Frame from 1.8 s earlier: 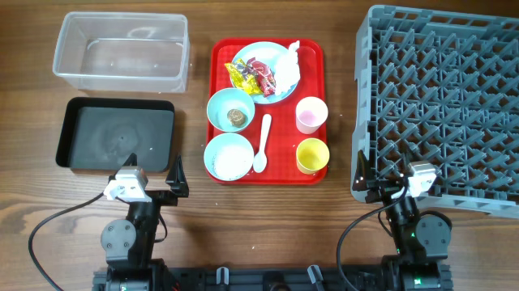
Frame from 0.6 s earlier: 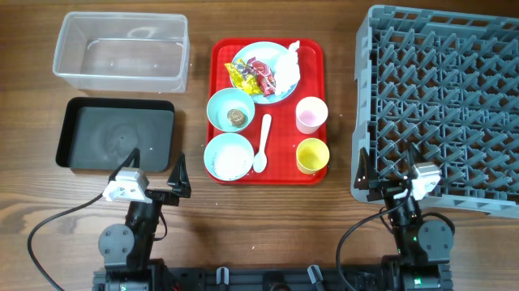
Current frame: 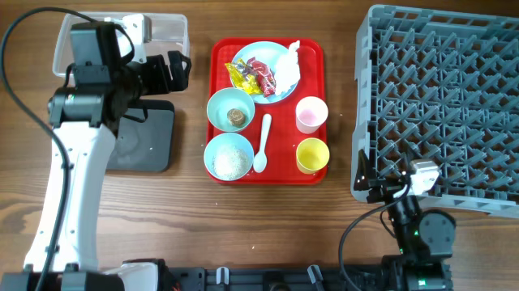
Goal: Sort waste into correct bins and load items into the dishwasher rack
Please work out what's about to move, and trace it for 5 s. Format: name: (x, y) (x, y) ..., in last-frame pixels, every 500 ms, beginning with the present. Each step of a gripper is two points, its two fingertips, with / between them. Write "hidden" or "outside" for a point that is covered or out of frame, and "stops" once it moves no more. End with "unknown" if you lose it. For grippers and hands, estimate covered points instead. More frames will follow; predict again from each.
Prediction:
yellow wrapper: (242, 78) (244, 78) hidden hidden hidden (118, 52) (122, 58) (125, 67) stops
red wrapper: (262, 76) (262, 76) (262, 76) (263, 77) (264, 76) (257, 84) (255, 87) (256, 88) (260, 90) stops
robot's left gripper: (149, 66)/(189, 63) (197, 51)/(237, 57) (228, 66)/(263, 73) (242, 71)/(256, 74) (250, 70)/(250, 70) (197, 17)/(197, 17) (129, 31)/(167, 22) (227, 63)/(257, 71) (246, 77)/(267, 83) (258, 80)/(258, 80) (252, 62)/(261, 65)
robot's right gripper: (361, 150)/(402, 145) (356, 85)/(400, 76) (350, 99)/(390, 91) stops

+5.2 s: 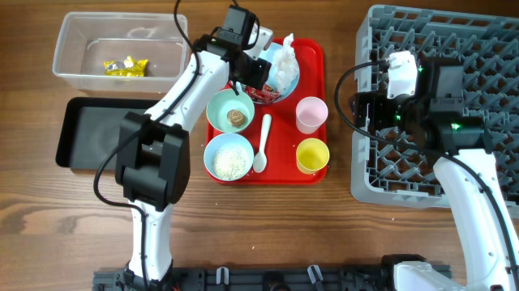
yellow wrapper: (126, 67) (126, 67) (126, 67) (123, 67) (119, 66) (117, 66) (117, 66) (114, 69) (106, 75) stops
red wrapper: (260, 93) (267, 79) (274, 64) (237, 62) (188, 63) (158, 64) (158, 64) (162, 62) (170, 59) stops
crumpled white napkin: (285, 65) (285, 65) (285, 66) (286, 65) (286, 64) (286, 63) hidden hidden (131, 59) stops
green bowl: (230, 111) (230, 111) (230, 111) (230, 111) (230, 111) (230, 111) (230, 111) (230, 111) (230, 111) (229, 111) (176, 115)
robot's left gripper: (250, 69)/(268, 77) (254, 87)/(259, 90) (263, 65)/(263, 65) (117, 24)/(120, 23) (220, 34)/(253, 42) (274, 74)/(290, 81) (252, 34)/(252, 34) (126, 51)/(164, 47) (247, 103)/(274, 110) (258, 117)/(259, 117) (186, 110)/(186, 110)

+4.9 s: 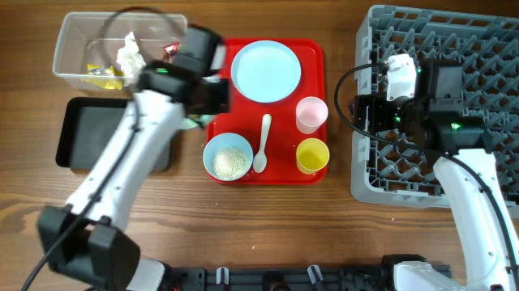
green bowl: (191, 107) (112, 143) (122, 110) (135, 102) (148, 94) (156, 90) hidden (232, 112) hidden (235, 110) (235, 110)
robot's left gripper: (225, 100)/(225, 100) (120, 128)/(120, 128) (124, 104)/(124, 104) (127, 102)/(127, 102) (133, 105)/(133, 105) (232, 56)/(232, 56) (252, 95)/(252, 95) (253, 116)/(262, 120) (236, 112)/(264, 123) (244, 160)/(259, 166) (250, 165)/(250, 165)

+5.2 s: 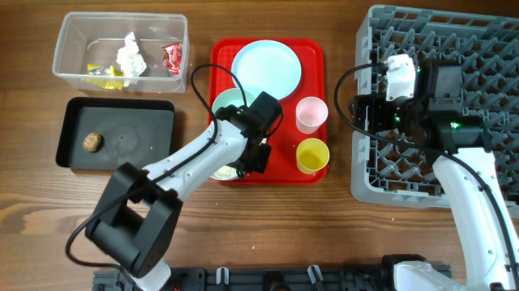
green bowl: (235, 110) (235, 110) (235, 110) (235, 110) (235, 110) (235, 110) (235, 110) (236, 110) (245, 105) stops
blue bowl: (226, 157) (166, 124) (156, 117) (149, 113) (142, 108) (135, 106) (141, 108) (198, 131) (223, 143) (227, 146) (229, 146)
white rice: (228, 162) (167, 130) (156, 133) (148, 138) (141, 142) stops
robot's left gripper: (249, 165)/(249, 165) (191, 114)/(191, 114) (159, 108)/(159, 108) (147, 104)/(147, 104) (134, 98)/(134, 98) (128, 96)/(128, 96) (133, 99)/(133, 99) (235, 136)/(235, 136) (247, 151)/(247, 151) (240, 156)/(259, 162) (240, 122)/(277, 134)

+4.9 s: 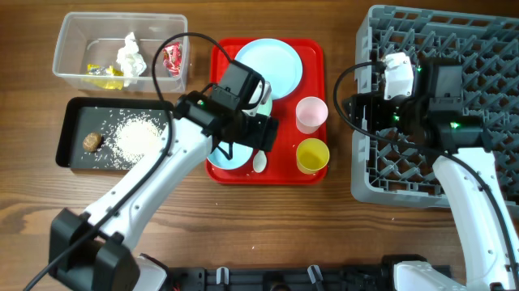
green bowl: (248, 103) (248, 103) (248, 103) (248, 103) (250, 97) hidden hidden (415, 32) (408, 36) (399, 42) (390, 48)
robot's left gripper: (241, 126)/(275, 136) (199, 98)/(240, 98) (136, 99)/(173, 83) stops
robot's right gripper: (343, 102)/(381, 95) (309, 106)/(344, 95) (264, 88)/(299, 79) (255, 97)/(270, 88) (266, 89)/(267, 89) outside (429, 4)/(430, 4) (425, 20)/(425, 20) (400, 45)/(417, 35) (374, 58)/(405, 37) (318, 60)/(356, 42)

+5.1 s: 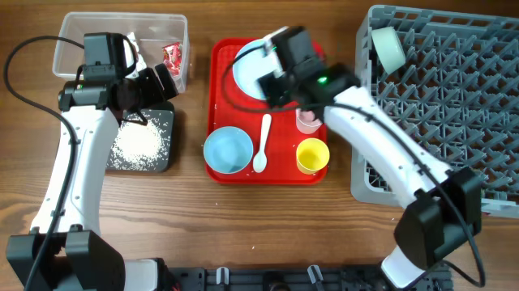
green bowl: (388, 49) (388, 49) (388, 49) (388, 49) (388, 49) (388, 49) (393, 45) (401, 38) stops
blue bowl: (228, 150) (228, 150) (228, 150) (289, 86) (426, 70) (421, 83) (416, 85) hidden hidden hidden hidden
robot's right gripper: (267, 86)/(299, 69) (245, 146)/(262, 144) (246, 152)/(251, 153) (323, 85)/(323, 85) (431, 72)/(431, 72) (432, 86)/(432, 86) (400, 109)/(411, 105) (366, 110)/(399, 99) (341, 130)/(342, 130) (349, 143)/(349, 143) (347, 150)/(347, 150)

